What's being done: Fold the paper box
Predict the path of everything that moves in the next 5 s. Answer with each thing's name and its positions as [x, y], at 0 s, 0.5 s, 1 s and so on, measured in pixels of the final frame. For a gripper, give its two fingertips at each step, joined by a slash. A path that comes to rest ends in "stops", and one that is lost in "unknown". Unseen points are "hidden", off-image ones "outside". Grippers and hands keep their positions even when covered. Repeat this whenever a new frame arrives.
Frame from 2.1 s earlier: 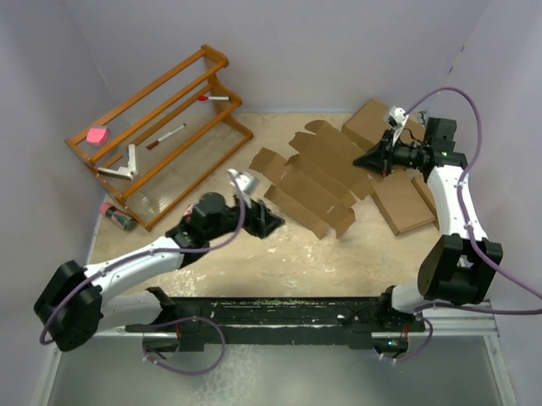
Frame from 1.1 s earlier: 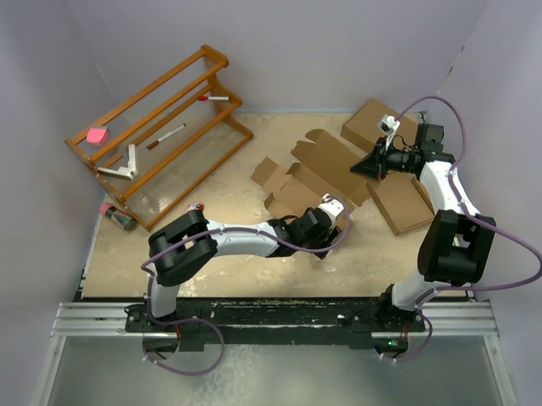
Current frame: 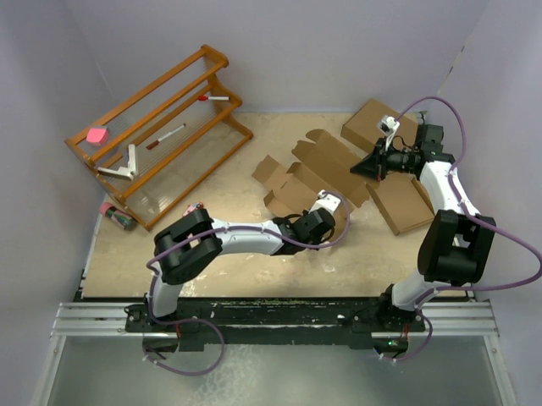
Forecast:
brown cardboard box blank: [313, 185] [313, 185] [313, 186] [313, 188] [313, 187] [317, 164] [304, 153] [303, 144] [308, 134] [315, 132] [312, 144]
robot's left gripper: [313, 232]/[317, 235] [304, 228]/[308, 230] [299, 228]/[307, 233] [287, 194]/[302, 200] [226, 168]/[242, 170] [222, 188]/[231, 187] [283, 190]/[291, 194] [294, 165]/[306, 163] [293, 153]/[307, 157] [274, 144]/[290, 152] [288, 154]/[303, 154]
robot's right gripper: [351, 169]/[351, 169] [351, 169]/[351, 169] [351, 169]/[351, 169] [351, 171]/[351, 171] [349, 169]/[349, 169] [353, 152]/[353, 152] [346, 142]/[346, 142] [344, 136]/[344, 136] [350, 106]/[350, 106] [346, 128]/[346, 128] [334, 135]/[334, 135]

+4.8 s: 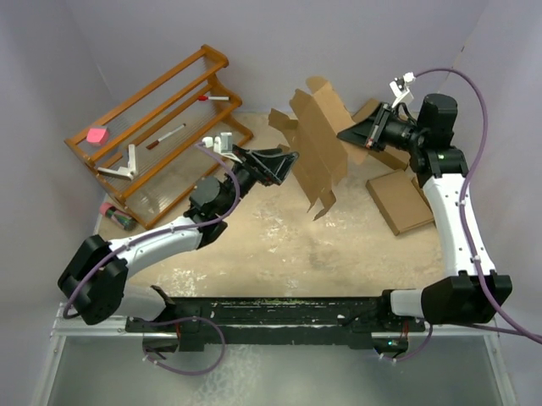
brown cardboard box blank: [318, 142] [307, 146] [315, 138] [319, 136] [316, 140] [315, 141] [313, 144] [312, 150] [309, 156] stops
robot's left gripper: [281, 148]/[296, 152] [295, 154]/[307, 152] [305, 148]/[314, 145] [309, 138]/[309, 138] [308, 142]/[310, 140] [284, 170]/[294, 170] [257, 192]/[273, 200] [272, 200]/[290, 203] [271, 207]/[291, 212] [272, 210]/[290, 218] [274, 210]/[293, 216]
robot's right gripper: [339, 133]/[339, 133] [332, 135]/[332, 135] [330, 139]/[330, 139] [336, 139]/[336, 139] [336, 136]/[336, 136] [341, 137]/[341, 137] [348, 139]/[348, 139] [346, 147]/[346, 147] [345, 151]/[345, 151] stops

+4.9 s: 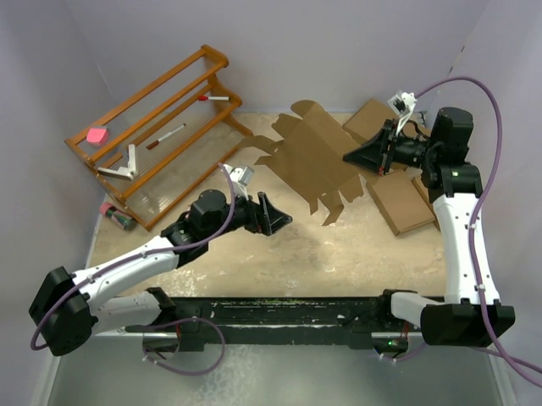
brown cardboard box blank: [313, 157] [310, 162] [307, 167] [305, 170] [307, 165] [310, 152] [305, 141] [302, 139] [296, 141] [288, 155] [287, 179]
robot's left gripper: [273, 211]/[291, 218] [276, 208]/[296, 215] [290, 204]/[304, 214] [288, 207]/[299, 215] [248, 225]/[262, 219] [259, 193]/[270, 194] [265, 160]/[277, 169] [266, 156]/[270, 159] [268, 145]/[269, 145] [262, 163]/[263, 163] [257, 196]/[258, 195]
robot's right gripper: [344, 155]/[344, 155] [343, 158]/[343, 158] [342, 160]/[342, 160] [337, 164]/[337, 164] [345, 159]/[345, 159] [345, 144]/[345, 144] [349, 127]/[349, 127] [349, 126]/[349, 126] [336, 143]/[336, 143] [326, 155]/[326, 155] [317, 175]/[317, 175]

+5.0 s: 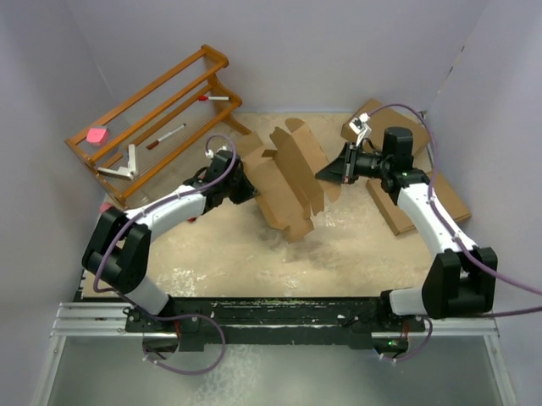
brown cardboard box blank: [287, 178] [289, 189] [291, 201] [291, 206] [290, 208] [290, 203] [290, 192] [292, 186] [295, 183] [305, 190] [314, 197]
robot's left gripper: [258, 192]/[258, 192] [256, 205]/[257, 204] [256, 208]/[256, 208] [257, 215]/[257, 215] [256, 217]/[256, 217] [257, 216]/[257, 216] [258, 211]/[260, 210] [264, 204]/[266, 202] [265, 202]/[275, 195] [219, 185]/[244, 186] [210, 185]/[235, 189]
robot's right gripper: [317, 174]/[317, 174] [318, 182]/[320, 181] [315, 191]/[322, 189] [322, 204]/[327, 203] [323, 206]/[328, 206] [325, 206]/[325, 206] [317, 190]/[317, 190] [316, 192]/[316, 192] [321, 179]/[321, 179] [349, 147]/[349, 147] [356, 172]/[356, 172]

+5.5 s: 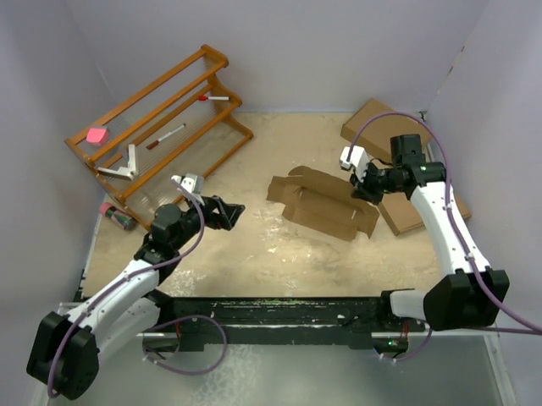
brown cardboard box blank: [324, 203] [315, 216] [315, 217] [315, 216] [317, 203] [320, 192] [312, 202] stops
robot's left gripper: [222, 199]/[243, 206] [233, 198]/[250, 202] [243, 207]/[259, 213] [255, 203]/[263, 210] [263, 208]/[263, 208] [268, 199]/[269, 199] [261, 195]/[261, 195] [260, 205]/[260, 205] [262, 212]/[264, 214] [251, 206]/[262, 214] [230, 185]/[234, 185]
robot's right gripper: [352, 195]/[352, 195] [347, 199]/[347, 199] [346, 200]/[346, 200] [346, 202]/[346, 202] [346, 202]/[346, 202] [346, 174]/[346, 174] [340, 198]/[340, 198] [335, 197]/[335, 197] [334, 198]/[334, 198] stops

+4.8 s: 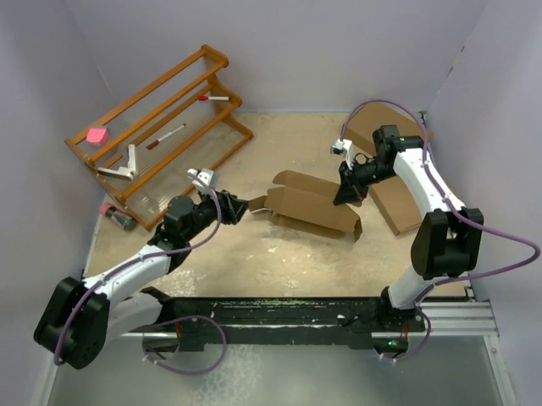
robot's left gripper: [236, 196]/[249, 201] [247, 191]/[250, 192] [266, 212]/[269, 215] [260, 216]/[265, 221] [268, 222]/[273, 229] [273, 219]/[279, 228] [275, 213]/[283, 222] [272, 206]/[284, 218] [273, 204]/[286, 217] [272, 203]/[284, 215] [280, 205]/[286, 210]

